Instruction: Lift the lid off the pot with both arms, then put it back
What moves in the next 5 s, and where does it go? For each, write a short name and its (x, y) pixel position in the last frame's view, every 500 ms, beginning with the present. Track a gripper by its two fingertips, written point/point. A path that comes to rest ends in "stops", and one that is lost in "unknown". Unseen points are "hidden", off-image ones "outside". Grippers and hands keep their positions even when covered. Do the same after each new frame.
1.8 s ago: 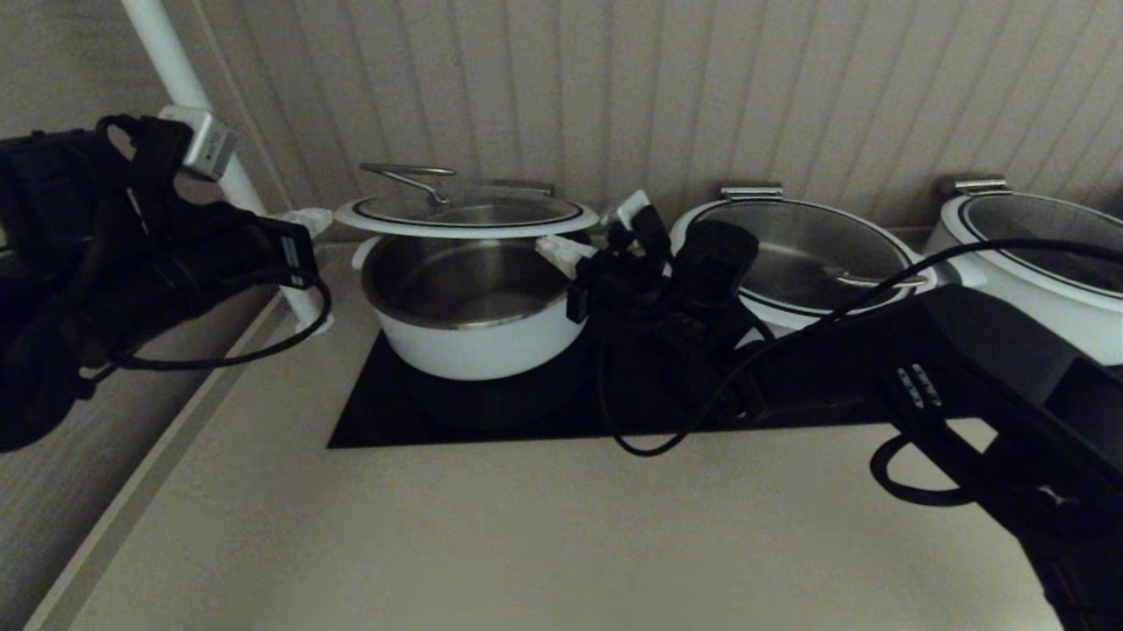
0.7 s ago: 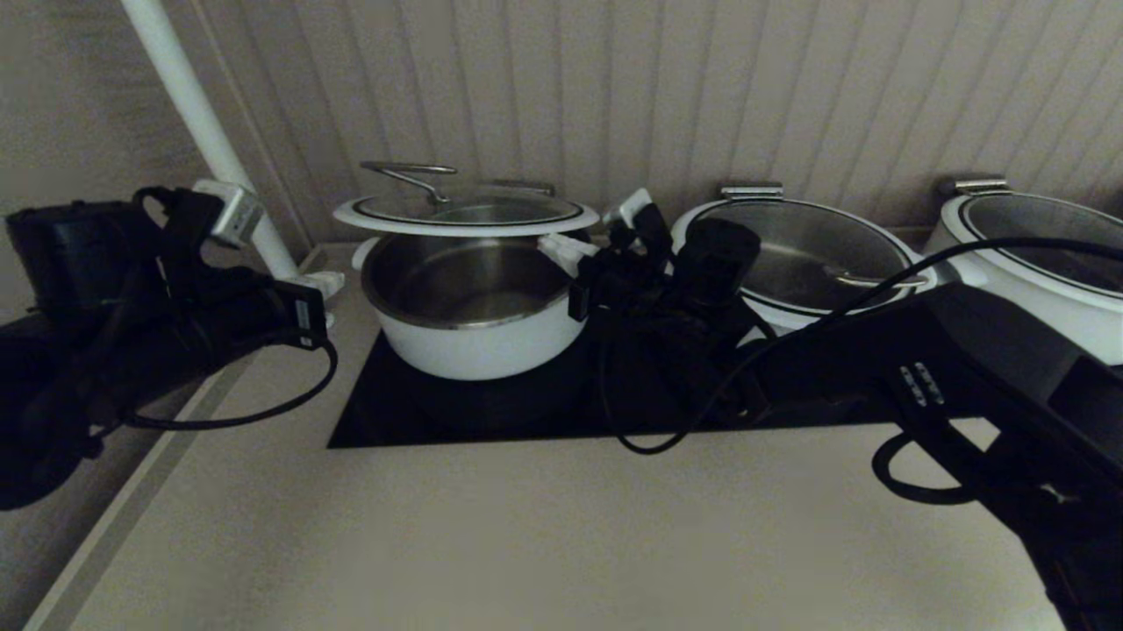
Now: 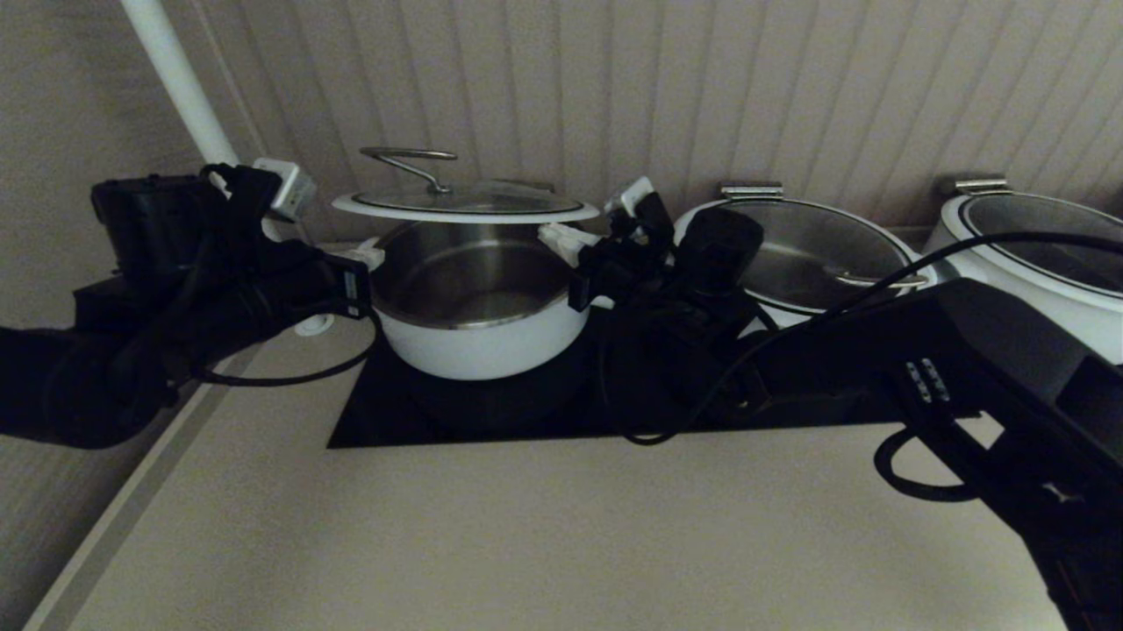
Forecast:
white-rimmed glass lid with metal handle: (467, 205) (468, 202) (469, 200) (468, 196) (467, 191) (467, 187) (467, 182) stops
robot's left gripper: (380, 253)/(382, 253) (387, 231)/(389, 232) (388, 217)/(391, 218) (388, 200)/(391, 200) (390, 193)/(392, 193) (388, 184)/(390, 185) (383, 174)/(386, 174) (383, 169)/(386, 169) stops
robot's right gripper: (540, 220)/(543, 218) (547, 215)/(549, 213) (547, 213)/(550, 212) (548, 210)/(550, 209) (548, 204)/(551, 203) (553, 184)/(555, 182) (556, 170)/(558, 169) (563, 168)/(565, 166) (584, 186)/(587, 184) (642, 208)/(644, 205) (748, 263)/(750, 261)

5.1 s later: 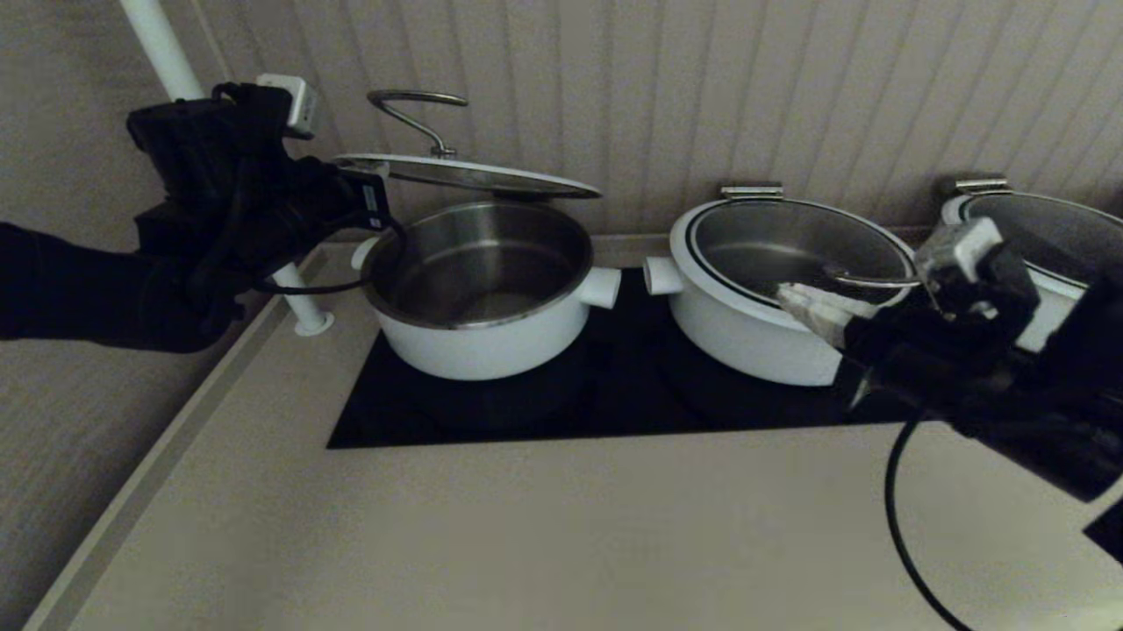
white-rimmed glass lid with metal handle: (467, 174) (467, 172) (467, 174) (467, 177) (467, 177) (467, 177) (467, 175) (467, 174) (467, 166) (468, 156) (470, 144)
robot's left gripper: (380, 162)/(382, 162) (380, 160)/(382, 161) (382, 165)/(385, 165) (384, 167)/(386, 168) (384, 168)/(386, 169) (383, 166)/(385, 166) (384, 165)/(387, 165) (384, 164)/(387, 164) (384, 149)/(387, 149) (382, 131)/(384, 131) (389, 99)/(392, 99)
robot's right gripper: (775, 286)/(778, 284) (878, 345)/(882, 343) (1035, 417)/(1040, 416) (1085, 537)/(1090, 535) outside outside outside outside stops

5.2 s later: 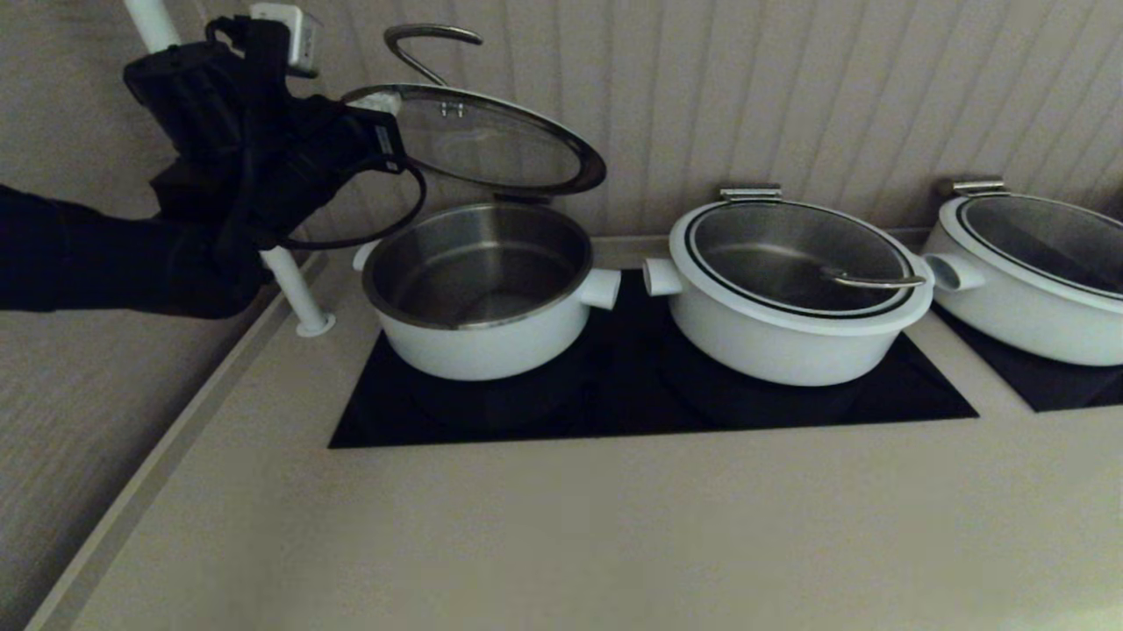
robot's left gripper: (395, 93)/(398, 94) (400, 78)/(403, 78) (404, 73)/(407, 73) (410, 73)/(412, 73) (411, 70)/(414, 71) (408, 81)/(411, 81) (400, 95)/(402, 95) (387, 117)/(390, 117) (359, 111)/(362, 111) (347, 90)/(350, 90) (341, 32)/(344, 32)

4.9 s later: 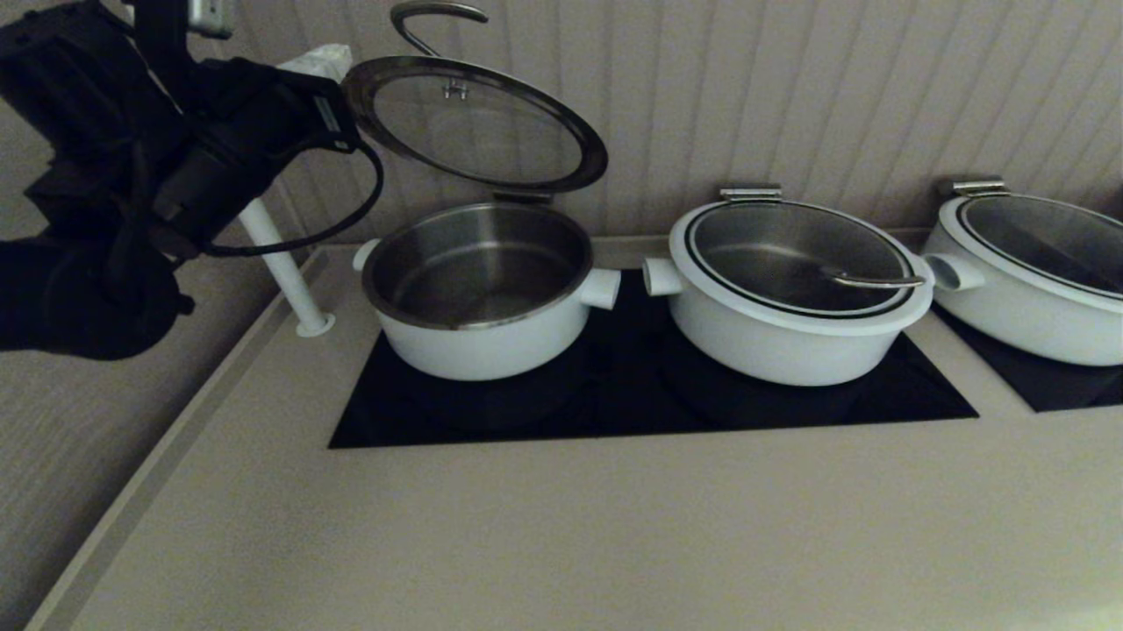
robot's left gripper: (342, 49)/(346, 49) (346, 3)/(349, 3) (366, 8)/(369, 9) (378, 21)/(381, 21) (385, 40)/(387, 40) (388, 51)/(391, 51) (392, 50)/(395, 50) (395, 36)/(398, 37) (400, 64)/(403, 64) (400, 70)/(403, 71) (396, 81)/(399, 81)

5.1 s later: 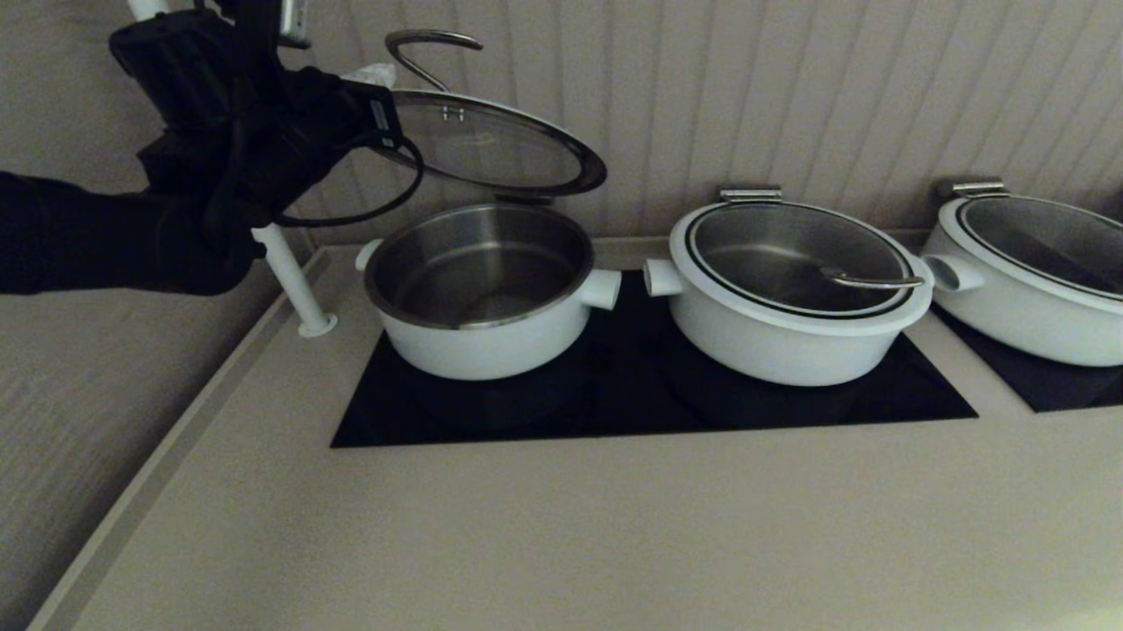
white-rimmed glass lid with metal handle: (470, 142) (470, 145) (468, 153) (467, 160) (467, 165) (467, 171) (467, 180) (467, 187) (467, 195) (467, 204) (467, 211)
robot's left gripper: (396, 82)/(398, 82) (391, 80)/(393, 80) (386, 97)/(388, 97) (375, 109)/(378, 110) (371, 122)/(374, 123) (371, 135)/(373, 135) (374, 154)/(377, 154) (375, 171)/(378, 172) (375, 184)/(378, 184) (374, 205)/(376, 205) (372, 210)/(375, 210)

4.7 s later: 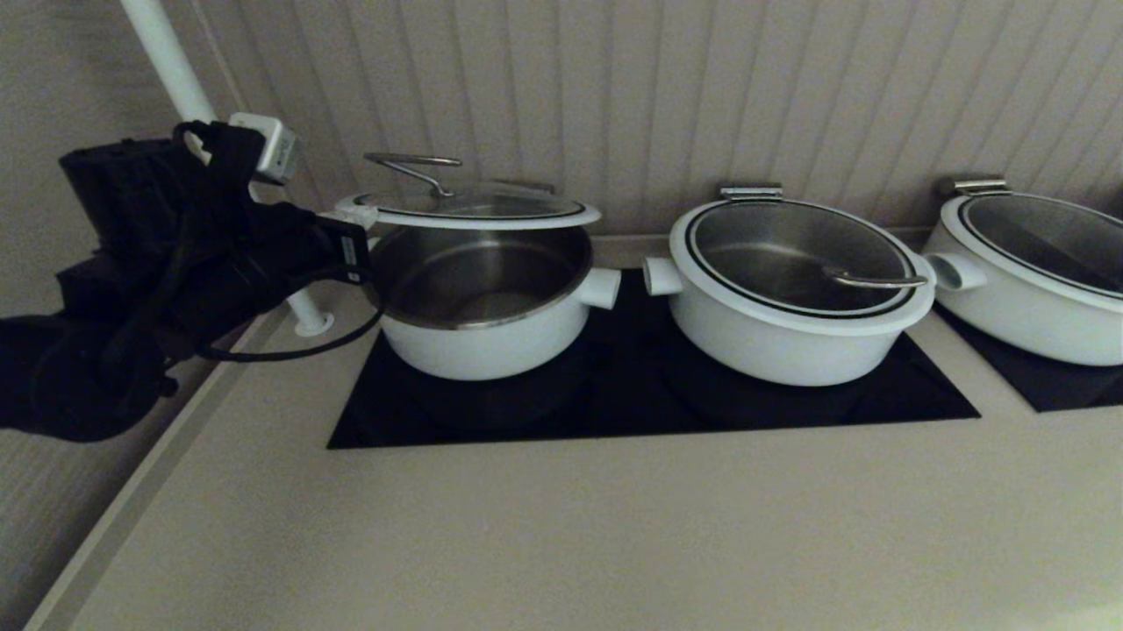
white-rimmed glass lid with metal handle: (467, 207) (468, 213) (469, 220) (469, 226) (470, 232) (471, 237) (474, 243) (475, 251) stops
robot's left gripper: (373, 210)/(376, 211) (372, 210)/(375, 210) (379, 229)/(382, 229) (383, 243)/(385, 243) (383, 256)/(385, 256) (383, 266)/(385, 267) (387, 275)/(390, 275) (391, 288)/(393, 288) (394, 315)/(397, 315) (396, 319)/(399, 319) (401, 310)/(403, 311)

